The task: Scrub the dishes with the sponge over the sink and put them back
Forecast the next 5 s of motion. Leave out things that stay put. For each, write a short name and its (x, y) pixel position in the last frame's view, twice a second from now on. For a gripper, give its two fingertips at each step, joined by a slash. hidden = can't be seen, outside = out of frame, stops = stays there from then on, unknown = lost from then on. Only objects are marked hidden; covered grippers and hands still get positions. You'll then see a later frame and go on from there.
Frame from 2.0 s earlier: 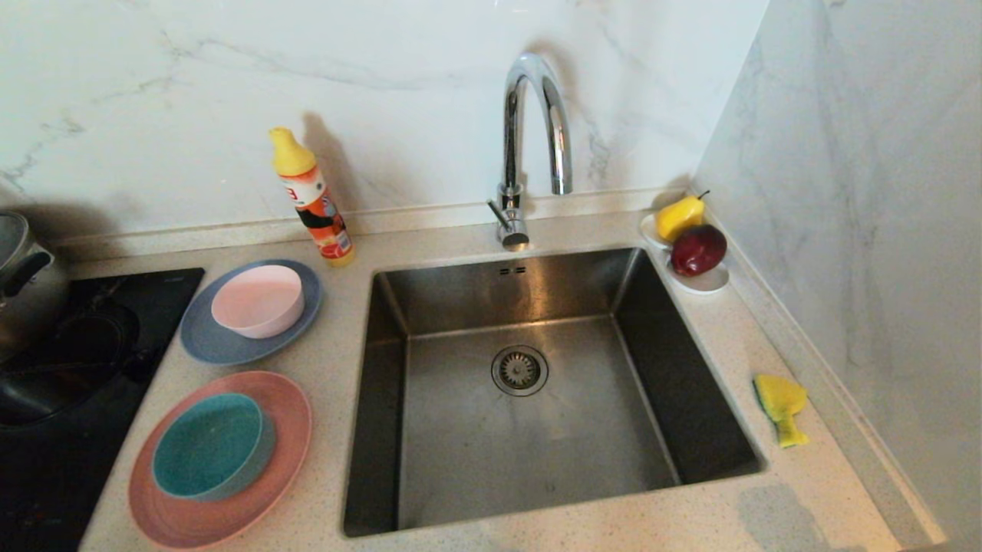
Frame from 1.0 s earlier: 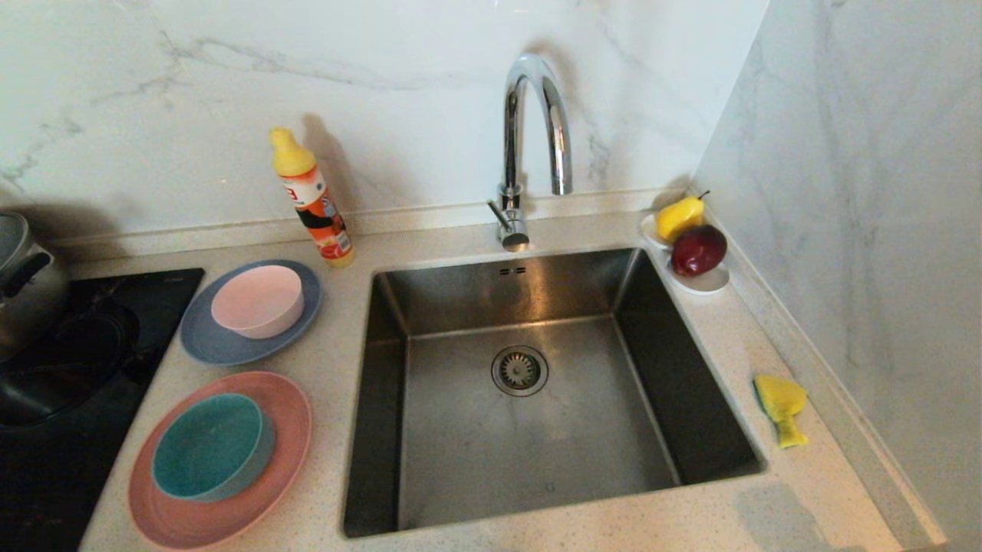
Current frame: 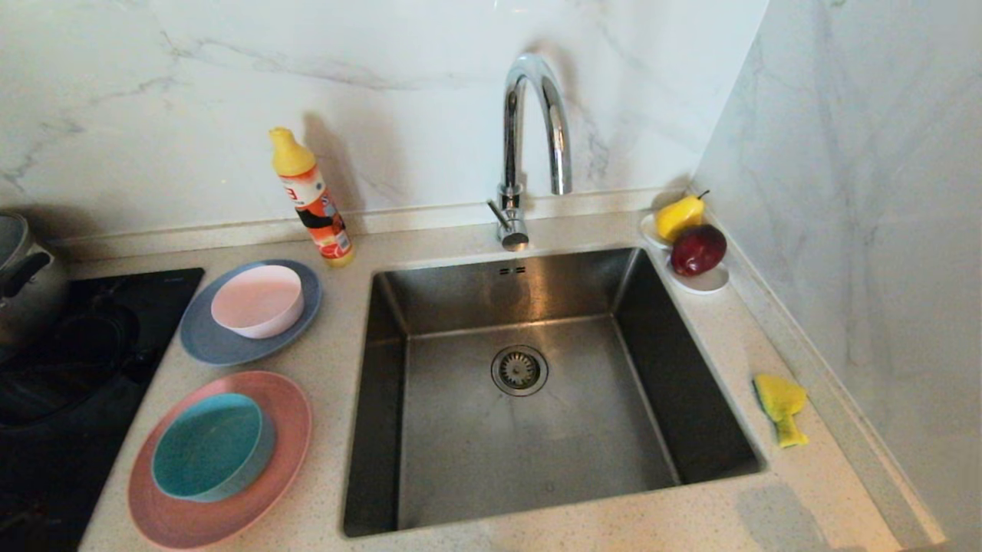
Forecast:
robot's left gripper: (24, 526)/(26, 526) (193, 372)/(203, 371) (241, 300)/(293, 296) (245, 274)/(310, 266) (262, 260)/(329, 252) (276, 243)/(340, 234) (287, 235)/(349, 226) (295, 228)/(356, 219) (299, 223)/(359, 214) (300, 219)/(360, 210) (314, 217)/(345, 212)

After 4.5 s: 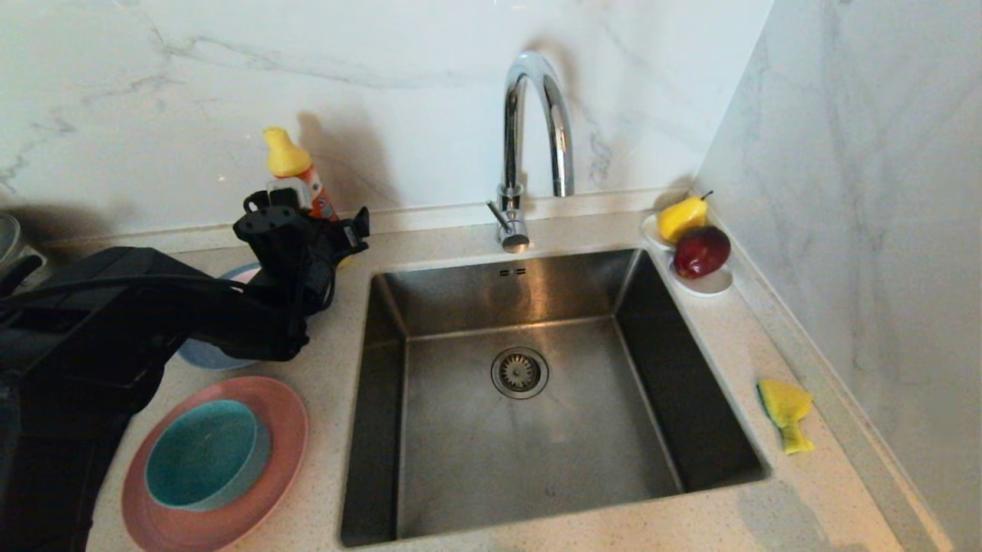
dish soap bottle with yellow cap: (313, 199) (322, 198) (305, 181) (285, 153) (282, 107) (316, 62) (406, 38) (533, 36) (661, 34) (776, 145) (804, 282)
robot's left gripper: (300, 219)/(360, 210) (315, 217)/(345, 212) (305, 207)/(336, 201) (284, 187)/(320, 181) (285, 147)/(333, 145) (307, 102)/(373, 110) (393, 66)/(469, 81) (473, 45)/(558, 64) (590, 44)/(680, 71) (665, 179)/(731, 215) (699, 288)/(746, 331)

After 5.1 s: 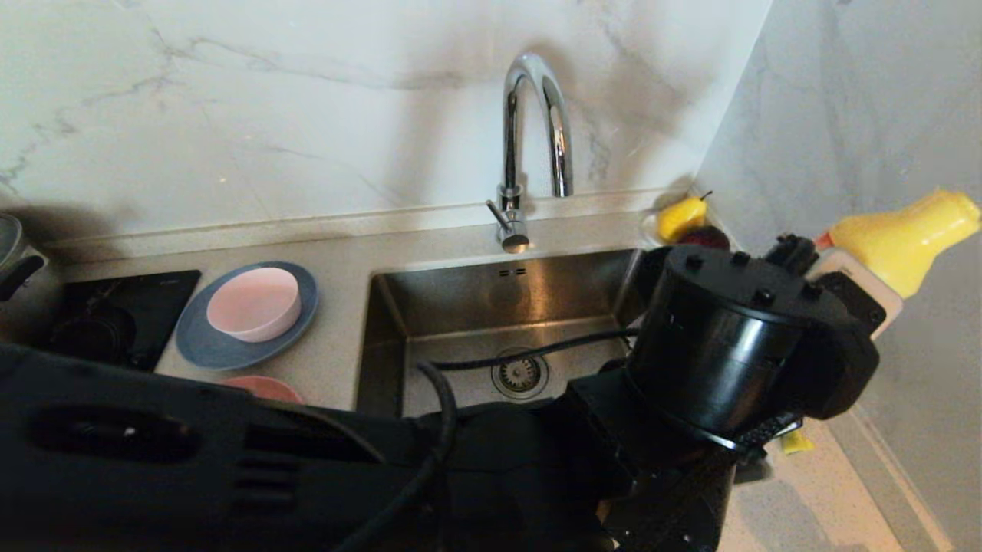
dish soap bottle with yellow cap: (807, 301) (790, 338) (774, 376) (756, 411) (725, 414) (704, 419) (698, 425) (704, 429) (704, 433) (701, 439) (699, 446)
robot's left gripper: (700, 300)/(745, 343) (695, 360)/(724, 405) (712, 358)/(734, 404) (695, 382)/(707, 427) (668, 395)/(676, 437) (654, 390)/(659, 430) (659, 399)/(662, 438) (666, 397)/(667, 435) (668, 399)/(666, 437) (670, 406)/(665, 444) (668, 412)/(663, 449)

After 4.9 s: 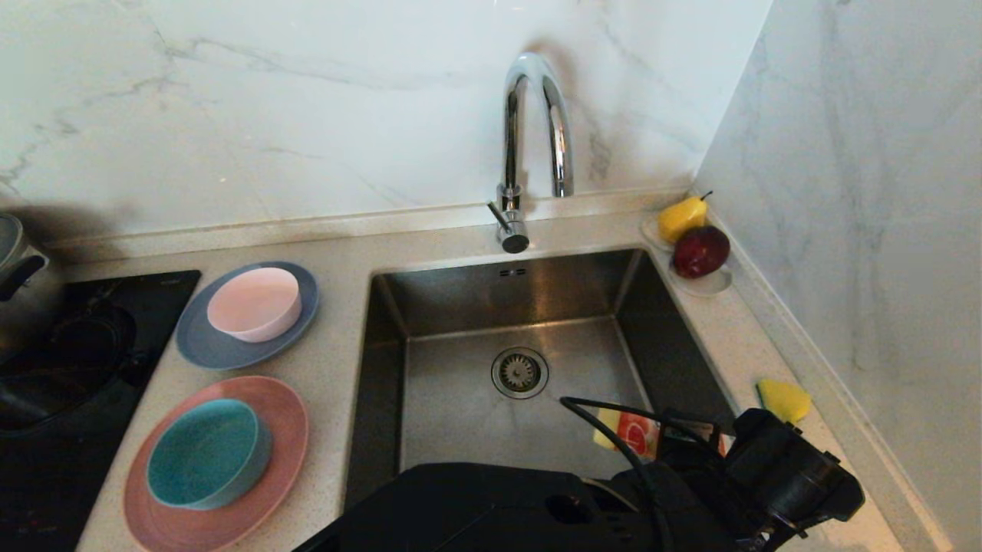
dish soap bottle with yellow cap: (700, 446) (697, 445) (700, 425) (693, 429) (691, 431) (709, 394) (745, 314) hidden (430, 5) (293, 19) (199, 58)
robot's left gripper: (668, 411)/(663, 449) (667, 414)/(662, 451) (663, 392)/(660, 428) (656, 395)/(653, 430) (656, 398)/(652, 433) (666, 379)/(668, 414) (676, 312)/(695, 349) (683, 142)/(737, 181) outside outside (176, 96)/(228, 89)

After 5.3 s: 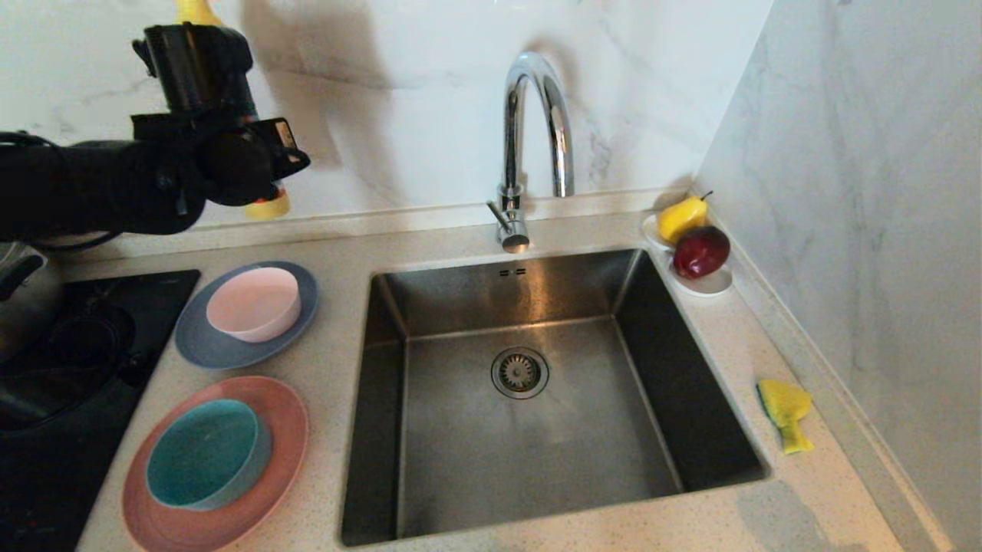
dish soap bottle with yellow cap: (229, 103) (278, 147) (304, 170) (308, 177) (306, 182) (303, 189) (300, 195) stops
robot's left gripper: (225, 149)/(268, 142) (270, 192)/(305, 184) (288, 206)/(319, 197) (296, 211)/(325, 201) (290, 210)/(319, 198) (292, 220)/(320, 208) (288, 224)/(324, 211) (272, 213)/(324, 193) (206, 136)/(271, 108) (149, 45)/(152, 44) (241, 43)/(242, 43)

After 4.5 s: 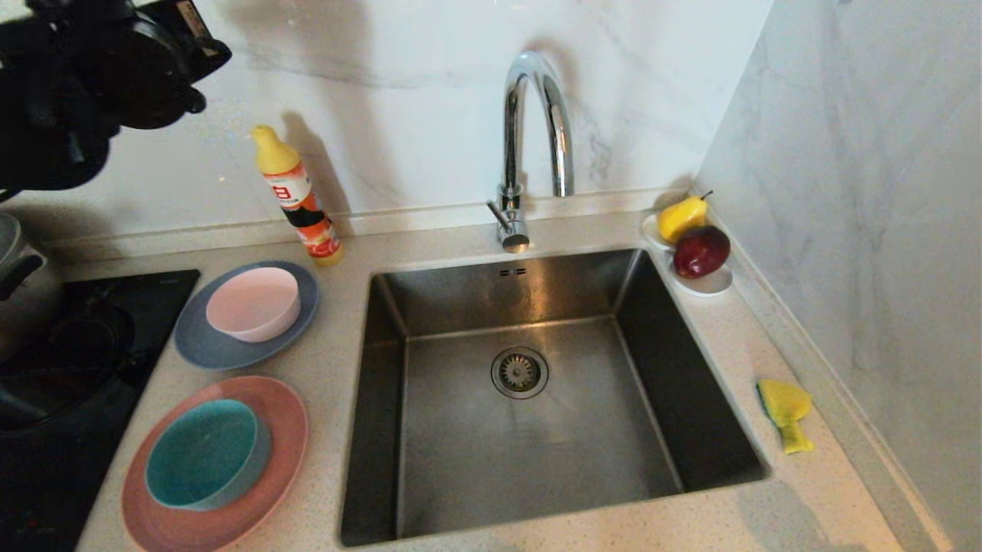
robot's left gripper: (147, 40)/(149, 40) (255, 52)/(257, 52) (401, 127)/(401, 127) (453, 166)/(454, 166) (477, 188)/(478, 188) (485, 193)/(486, 193) (482, 196)/(483, 196) (484, 200)/(484, 200) (491, 219)/(491, 219) (493, 219)/(494, 219) (427, 140)/(428, 140)

